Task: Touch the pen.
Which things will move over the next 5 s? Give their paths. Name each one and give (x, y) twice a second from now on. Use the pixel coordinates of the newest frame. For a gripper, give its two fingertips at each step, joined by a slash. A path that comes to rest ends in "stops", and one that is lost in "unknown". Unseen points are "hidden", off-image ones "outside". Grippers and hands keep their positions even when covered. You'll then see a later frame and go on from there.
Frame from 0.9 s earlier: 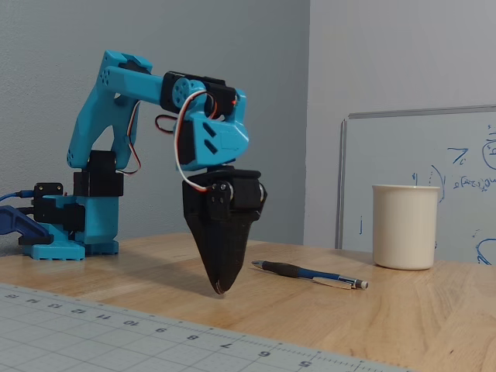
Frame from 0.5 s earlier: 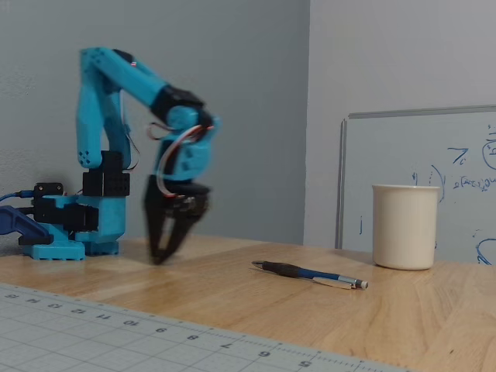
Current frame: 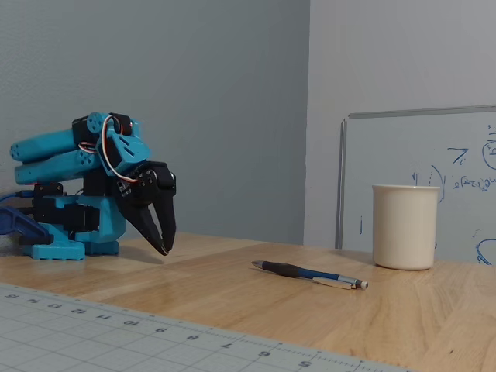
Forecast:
gripper: (164, 255)/(169, 251) (164, 255)/(169, 251) (164, 255)/(169, 251) (164, 255)/(169, 251) (164, 255)/(169, 251) (164, 255)/(169, 251) (165, 251)/(169, 247) (176, 216)/(180, 211) (202, 187)/(206, 183) (232, 186)/(237, 182) (264, 220)/(268, 216)

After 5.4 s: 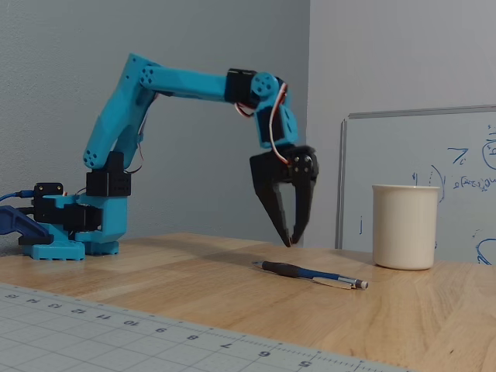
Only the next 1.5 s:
gripper: (288, 246)/(294, 243) (290, 263)/(295, 260) stops

